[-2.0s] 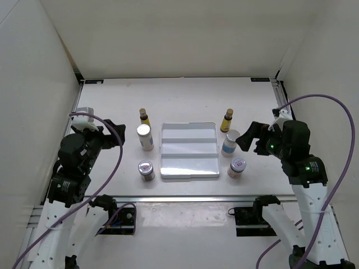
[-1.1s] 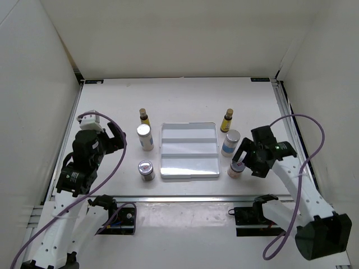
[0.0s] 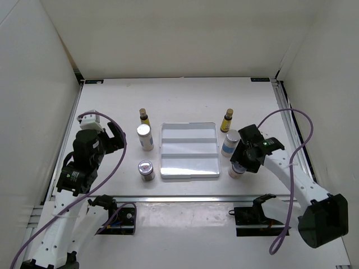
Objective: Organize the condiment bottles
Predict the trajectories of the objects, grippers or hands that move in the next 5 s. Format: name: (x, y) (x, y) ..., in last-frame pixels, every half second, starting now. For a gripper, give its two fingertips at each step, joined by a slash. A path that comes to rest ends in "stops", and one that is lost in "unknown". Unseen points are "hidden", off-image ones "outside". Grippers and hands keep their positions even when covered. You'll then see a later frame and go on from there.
short spice jar with reddish contents: (237, 168) (223, 162) (211, 164) (208, 163) stops
short spice jar with dark contents: (146, 170) (146, 170) (146, 170) (146, 170) (146, 170) (146, 170) (146, 170) (166, 154) (174, 160) stops
robot's left gripper: (104, 138)/(124, 133) (105, 138)/(124, 133) (105, 138)/(125, 133) (107, 144)/(125, 138) (125, 157)/(143, 152) (136, 166)/(155, 164) (139, 171)/(154, 170) (158, 154)/(174, 155) (168, 159)/(182, 161) (166, 156)/(185, 158) (127, 128)/(149, 128)
robot's right gripper: (233, 162)/(246, 169) (219, 158)/(234, 161) (205, 156)/(219, 158) (200, 158)/(220, 160) (201, 148)/(222, 149) (206, 151)/(227, 152) (208, 151)/(229, 152) (211, 153)/(233, 154) (222, 153)/(244, 155) (227, 153)/(250, 155) (225, 141)/(246, 145)

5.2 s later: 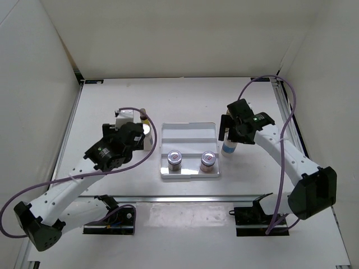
tall white shaker with blue label: (230, 143) (230, 142) (232, 140) (232, 140) (233, 141) (234, 139) (222, 137) (212, 140) stops
robot's left gripper: (114, 138)/(136, 138) (112, 139)/(133, 138) (112, 138)/(134, 138) (113, 138)/(134, 139) (113, 138)/(134, 139) (113, 138)/(134, 139) (113, 139)/(134, 139) (113, 138)/(134, 139) (115, 139)/(136, 140) (132, 129)/(152, 130) (132, 133)/(150, 132)
robot's right gripper: (223, 139)/(243, 142) (226, 137)/(238, 138) (234, 122)/(241, 123) (226, 129)/(246, 132) (228, 131)/(243, 134) (234, 131)/(248, 134) (216, 131)/(229, 132) (206, 131)/(219, 131) (204, 133)/(224, 133) (212, 129)/(232, 130) (217, 143)/(237, 143)

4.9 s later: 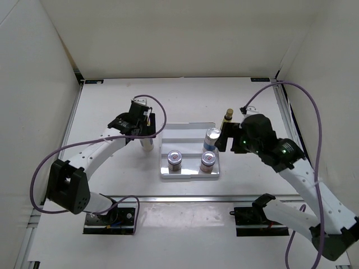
tall white shaker with silver lid: (145, 137) (145, 136) (166, 133) (172, 138) stops
robot's left gripper: (133, 133)/(151, 133) (134, 130)/(148, 129) (156, 126)/(170, 128) (165, 133)/(178, 136) (151, 107)/(172, 112) (117, 122)/(138, 124) (119, 119)/(140, 121) stops
robot's right gripper: (216, 143)/(235, 144) (218, 150)/(237, 149) (220, 152)/(239, 152) (223, 156)/(242, 155) (227, 140)/(245, 140) (225, 115)/(238, 116) (225, 115)/(236, 116) (233, 115)/(233, 115) (228, 112)/(237, 113) (228, 109)/(238, 111) (228, 112)/(234, 113)

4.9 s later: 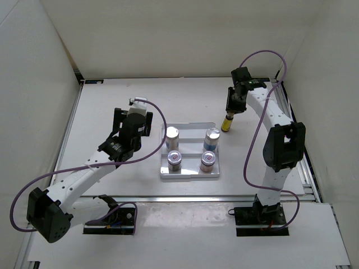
small yellow-label bottle: (228, 120) (222, 115) (212, 119) (207, 123) (207, 123) (204, 127) (205, 127) stops
robot's right gripper: (229, 112)/(234, 113) (220, 109)/(226, 109) (209, 112)/(216, 111) (205, 112)/(211, 111) (205, 113)/(211, 113) (202, 119)/(208, 118) (201, 117)/(211, 116) (201, 109)/(221, 107) (205, 119)/(227, 115) (214, 136)/(236, 131) (221, 141)/(244, 138)

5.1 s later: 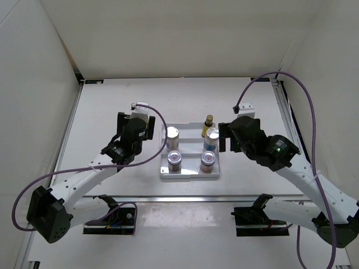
small yellow-label bottle: (145, 120) (145, 120) (145, 120) (145, 120) (145, 120) (150, 118) (168, 110) (172, 117) (171, 125) (170, 127) (169, 128)
robot's left gripper: (126, 122)/(146, 125) (138, 102)/(157, 103) (135, 109)/(152, 109) (137, 109)/(149, 109) (139, 110)/(146, 110) (145, 106)/(151, 106) (164, 103)/(170, 104) (169, 105)/(175, 106) (169, 115)/(175, 117) (163, 119)/(176, 121) (157, 113)/(176, 115)
robot's right gripper: (221, 141)/(244, 138) (221, 144)/(244, 141) (223, 147)/(245, 143) (223, 149)/(245, 145) (224, 149)/(246, 145) (225, 152)/(247, 148) stops

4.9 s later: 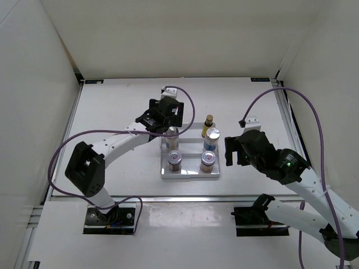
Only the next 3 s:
robot's left gripper: (159, 115)/(177, 118) (114, 108)/(137, 106) (98, 133)/(120, 131) (99, 132)/(122, 130) stops
robot's right gripper: (226, 155)/(248, 151) (227, 154)/(250, 151) (231, 155)/(253, 153) (236, 153)/(259, 153) (238, 152)/(261, 153) (238, 152)/(262, 154) (242, 152)/(265, 155)

